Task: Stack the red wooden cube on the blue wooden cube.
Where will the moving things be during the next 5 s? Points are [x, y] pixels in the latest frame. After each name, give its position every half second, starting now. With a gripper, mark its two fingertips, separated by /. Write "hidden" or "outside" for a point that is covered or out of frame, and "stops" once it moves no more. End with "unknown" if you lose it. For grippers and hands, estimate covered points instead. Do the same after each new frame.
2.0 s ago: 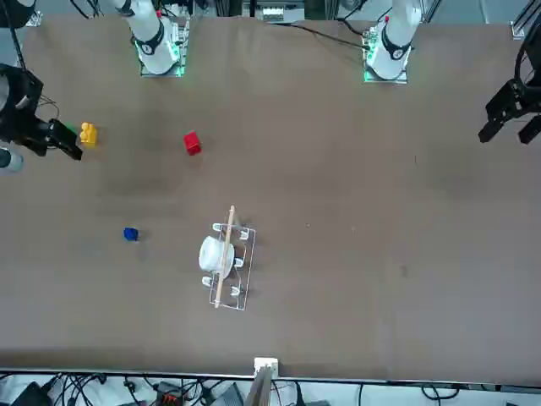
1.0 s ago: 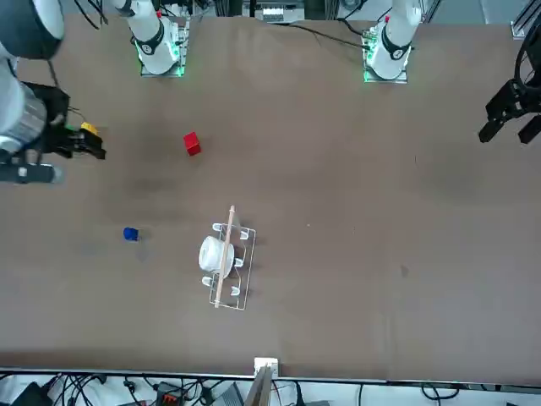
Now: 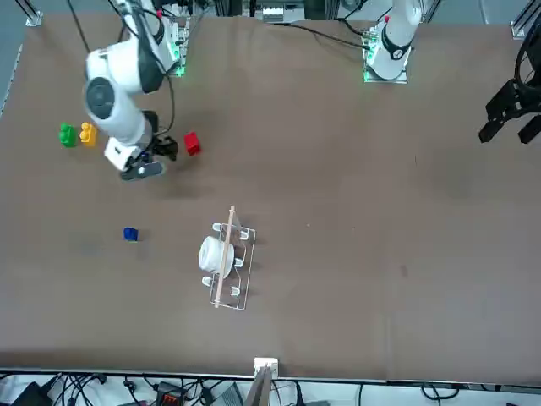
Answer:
red wooden cube: [192, 143] [192, 143] [192, 143] [192, 143] [193, 144] [193, 146] [190, 152] [173, 169] [147, 184] [130, 203] [113, 222]
left gripper: [174, 158]/[150, 162] [194, 147]/[174, 153] [200, 142]/[181, 148] [201, 139]/[183, 145] [202, 140]/[183, 147] [202, 143]/[184, 150] [198, 150]/[182, 156] [183, 166]/[165, 172] [157, 183]/[138, 186] [141, 203]/[120, 204] [125, 222]/[103, 222]

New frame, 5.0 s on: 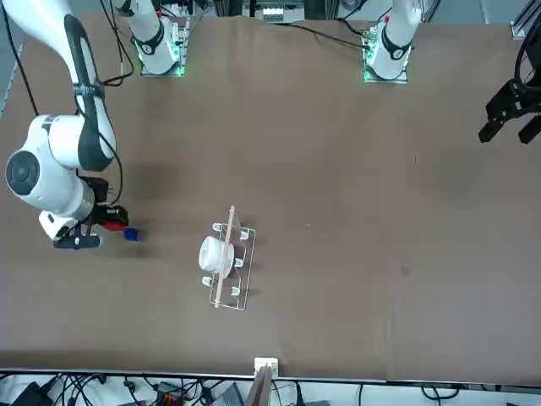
red wooden cube: [113, 222] [113, 228] [115, 229] [118, 231] stops
left gripper: [125, 222]/[103, 222] [124, 229]/[103, 229] [126, 230]/[104, 230] [129, 232]/[107, 232] [131, 232]/[109, 232] [133, 232]/[111, 232] [133, 232]/[111, 232] [135, 233]/[110, 232] [137, 235]/[107, 233] [133, 234]/[102, 233] [123, 230]/[95, 233]

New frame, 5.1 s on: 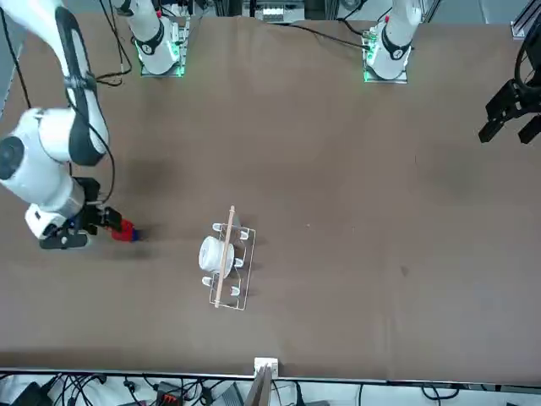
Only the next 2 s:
left gripper: [120, 229]/[93, 233] [92, 195]/[60, 198] [64, 161]/[26, 164] [60, 146]/[19, 146] [62, 142]/[20, 140]

